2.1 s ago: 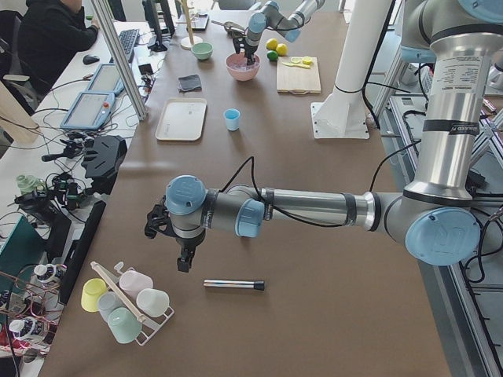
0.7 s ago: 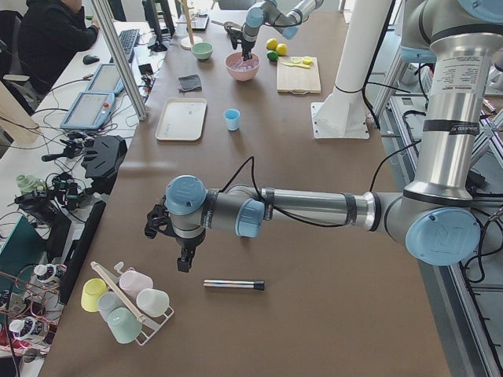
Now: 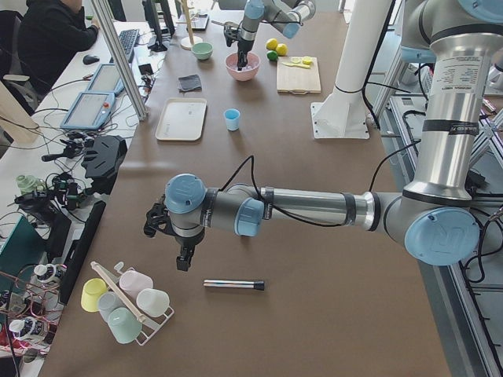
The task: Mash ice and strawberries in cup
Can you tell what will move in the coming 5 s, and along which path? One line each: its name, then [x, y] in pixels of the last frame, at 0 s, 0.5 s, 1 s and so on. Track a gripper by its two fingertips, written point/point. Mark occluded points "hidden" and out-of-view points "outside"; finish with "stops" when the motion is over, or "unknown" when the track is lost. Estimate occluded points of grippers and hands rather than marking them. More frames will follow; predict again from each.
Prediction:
ice cube: [240, 69] [237, 88] [233, 106] hidden hidden hidden hidden hidden hidden hidden hidden
robot's left gripper: [188, 264]/[197, 237] [187, 262]/[196, 234] [186, 261]/[196, 233] [186, 261]/[196, 234] [186, 262]/[196, 234] [185, 260]/[195, 233] [180, 251]/[189, 224] [177, 239]/[184, 213] [191, 206]/[197, 183] [207, 196]/[212, 175] [219, 210]/[223, 190]
robot's right gripper: [239, 70]/[238, 67] [240, 91]/[240, 89] [233, 105]/[234, 102] [228, 109]/[229, 106] [226, 111]/[227, 107] [228, 104]/[230, 95] [227, 64]/[227, 57] [215, 23]/[213, 17] outside outside outside

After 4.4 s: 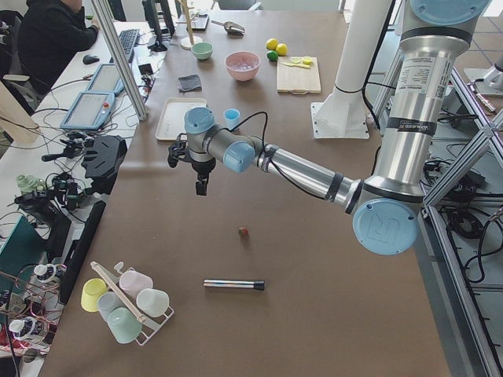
red strawberry: [243, 232] [243, 232] [243, 232] [243, 232] [243, 232] [243, 232] [243, 232] [243, 232] [238, 224] [235, 218] hidden
robot's left gripper: [204, 195]/[209, 174] [216, 208]/[220, 187] [223, 214]/[228, 194] [227, 225]/[232, 204] [229, 229]/[233, 209] [233, 244]/[237, 224] [239, 241]/[242, 222] [241, 238]/[243, 226] [244, 233]/[246, 225] [231, 208]/[232, 201] [221, 164]/[222, 158]
robot's right gripper: outside outside outside outside outside stops

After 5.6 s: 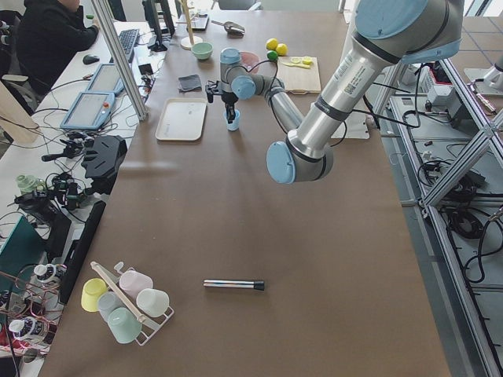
steel muddler with black tip: [234, 284] [234, 284] [234, 284] [234, 284] [234, 284] [234, 284] [234, 284] [234, 284] [234, 284] [233, 281] [229, 275]
robot's left gripper: [231, 123]/[229, 118] [229, 111]/[228, 106] [230, 112]/[228, 106] [233, 128]/[229, 114] [226, 190]/[226, 173] [223, 266]/[226, 243] [231, 294]/[233, 269] [235, 304]/[237, 279] [229, 299]/[232, 275] [228, 295]/[231, 274] [229, 291]/[232, 274]

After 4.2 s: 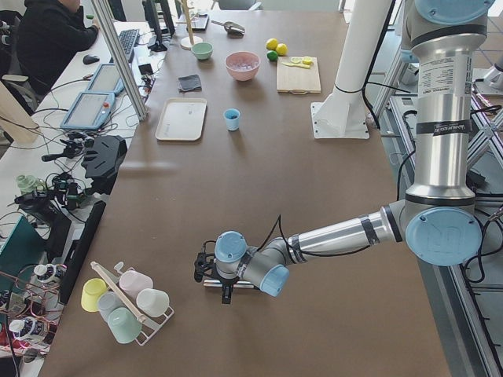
steel muddler with black tip: [234, 284] [231, 278] [228, 273] [223, 258] [208, 202] [192, 147] [195, 120] [207, 108] [219, 98] [221, 100] [222, 102]
robot's left gripper: [228, 297]/[231, 275] [229, 293]/[232, 274] [230, 288]/[232, 278] [215, 262]/[218, 255] [179, 201]/[182, 194] [177, 146]/[179, 141] [191, 106]/[191, 102] [208, 91]/[208, 87] [215, 100]/[215, 96] stops

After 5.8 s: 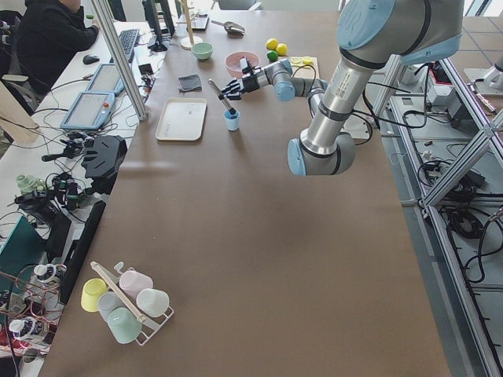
steel muddler with black tip: [222, 97] [224, 101] [225, 104] [221, 105] [218, 106] [214, 107] [217, 163] [221, 223] [229, 256] [231, 263] [232, 265]
robot's left gripper: [219, 98]/[219, 95] [217, 94]/[217, 91] [222, 104]/[222, 100] [221, 99]/[221, 96] [217, 89]/[217, 85] [211, 108]/[211, 103] [205, 152]/[204, 147] [217, 227]/[218, 221] [225, 264]/[226, 257] [228, 270]/[229, 262] [220, 281]/[222, 257]

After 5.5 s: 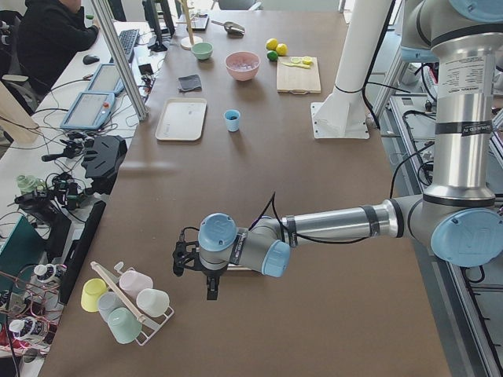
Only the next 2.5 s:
robot's left gripper: [212, 292]/[214, 264] [232, 275]/[232, 245] [228, 267]/[228, 237] [223, 267]/[224, 237] [221, 264]/[225, 234] [224, 272]/[226, 242]

